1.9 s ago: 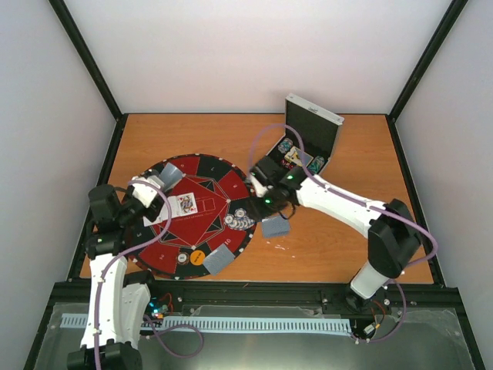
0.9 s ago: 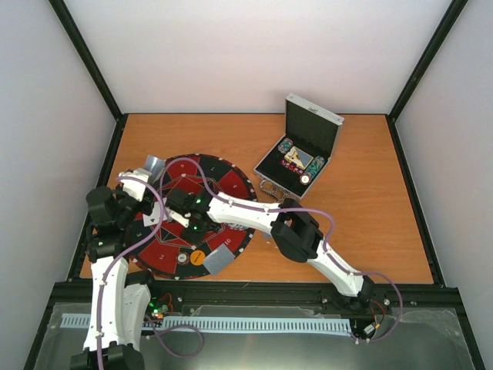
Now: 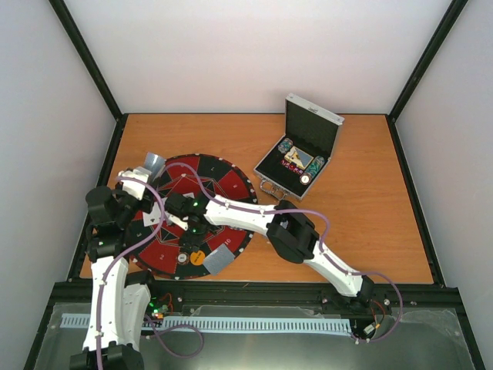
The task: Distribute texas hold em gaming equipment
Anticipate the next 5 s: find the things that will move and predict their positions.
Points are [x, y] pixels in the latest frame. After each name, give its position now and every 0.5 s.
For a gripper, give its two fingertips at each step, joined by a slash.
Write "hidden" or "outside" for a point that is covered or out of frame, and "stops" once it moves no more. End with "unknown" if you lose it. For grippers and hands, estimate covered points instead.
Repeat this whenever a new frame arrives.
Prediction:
deck of blue-backed cards: [153, 165] [154, 164] [171, 186] [178, 196] [178, 196] [177, 195] [178, 195] [170, 186] [158, 174] stops
blue-backed playing card: [153, 165] [154, 164] [171, 186] [178, 196] [179, 195] [183, 192] [187, 179] [200, 158] [211, 185] [205, 198] [203, 199]
blue-backed playing card: hidden hidden hidden hidden hidden [177, 195] [178, 195] [170, 186] [158, 174] stops
robot's left gripper: [146, 173]/[158, 178] [147, 172]/[159, 178] [168, 193]/[175, 203] [171, 196]/[178, 207] [171, 196]/[177, 207] [170, 196]/[177, 207] [170, 196]/[177, 206] [163, 192]/[172, 200] [150, 180]/[162, 186] stops
robot's right gripper: [190, 248]/[201, 226] [193, 231]/[208, 208] [205, 191]/[220, 174] [174, 198]/[186, 183] [184, 193]/[191, 186] [191, 189]/[194, 186] [198, 183]/[198, 183] [207, 156]/[208, 156] [215, 191]/[215, 191] [210, 207]/[210, 207] [208, 207]/[209, 207]

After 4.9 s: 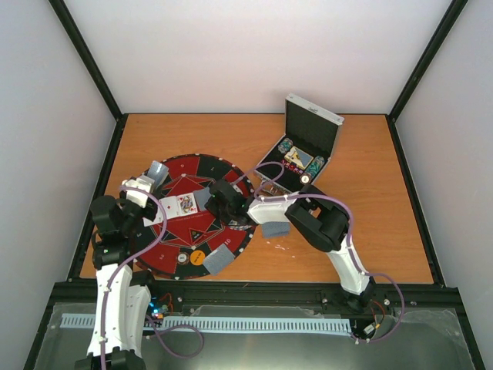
deck of blue-backed cards: [157, 173] [157, 173] [158, 174] [159, 175] [171, 188] [180, 199] [180, 200] [180, 200] [180, 198] [179, 196] [168, 186]
blue-backed playing card: [157, 173] [157, 173] [158, 174] [159, 175] [171, 188] [180, 199] [181, 200] [183, 197] [186, 187] [189, 176] [224, 156]
robot's left gripper: [150, 180]/[161, 185] [150, 180]/[162, 185] [150, 180]/[162, 186] [152, 181]/[163, 186] [167, 189]/[176, 197] [175, 199]/[182, 209] [176, 199]/[183, 210] [176, 199]/[182, 209] [175, 199]/[182, 209] [173, 198]/[181, 208] [160, 191]/[170, 198]
robot's right gripper: [209, 207]/[209, 207] [208, 207]/[208, 208] [205, 206]/[208, 209] [208, 207]/[214, 212] [209, 168]/[233, 167] [190, 184]/[202, 167] [183, 199]/[191, 186] [189, 194]/[193, 187] [192, 190]/[193, 188] [198, 180]/[198, 180] [233, 154]/[233, 154]

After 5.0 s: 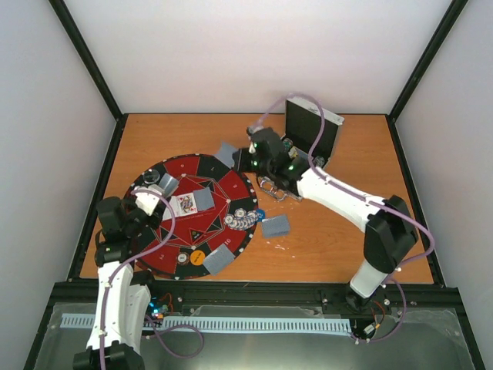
blue-backed playing card: [227, 155] [226, 184] [220, 195] stops
robot's right gripper: [234, 155]/[234, 155] [229, 183]/[229, 183] [224, 200]/[224, 200] [228, 198]/[228, 199] [224, 197]/[224, 198] [221, 195]/[226, 201] [223, 189]/[234, 200] [227, 182]/[241, 184] [224, 194]/[232, 195] [223, 195]/[230, 196] [228, 165]/[244, 165]

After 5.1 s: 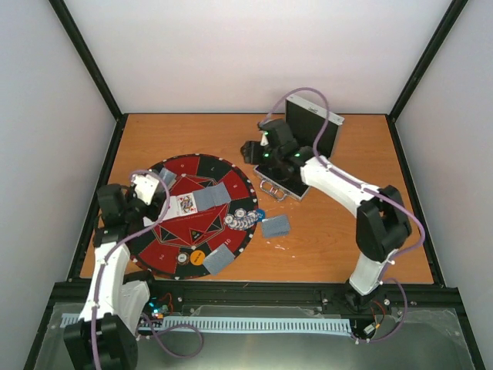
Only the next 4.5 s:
deck of blue-backed cards: [165, 180] [137, 180] [128, 184] [132, 189] [136, 193] [136, 195] [136, 196] [136, 196] [136, 196] hidden
robot's left gripper: [158, 186]/[168, 192] [132, 186]/[142, 189] [123, 190]/[132, 192] [127, 193]/[138, 196] [126, 197]/[149, 204] [112, 177]/[139, 182] [102, 166]/[130, 159] [113, 198]/[140, 189] [120, 184]/[147, 180] [134, 172]/[161, 172]
robot's right gripper: [241, 151]/[258, 151] [279, 141]/[297, 142] [286, 138]/[304, 140] [284, 135]/[302, 137] [282, 134]/[303, 137] [308, 119]/[334, 123] [371, 156]/[399, 167] [355, 179]/[381, 188] [334, 172]/[361, 172] [333, 172]/[361, 172]

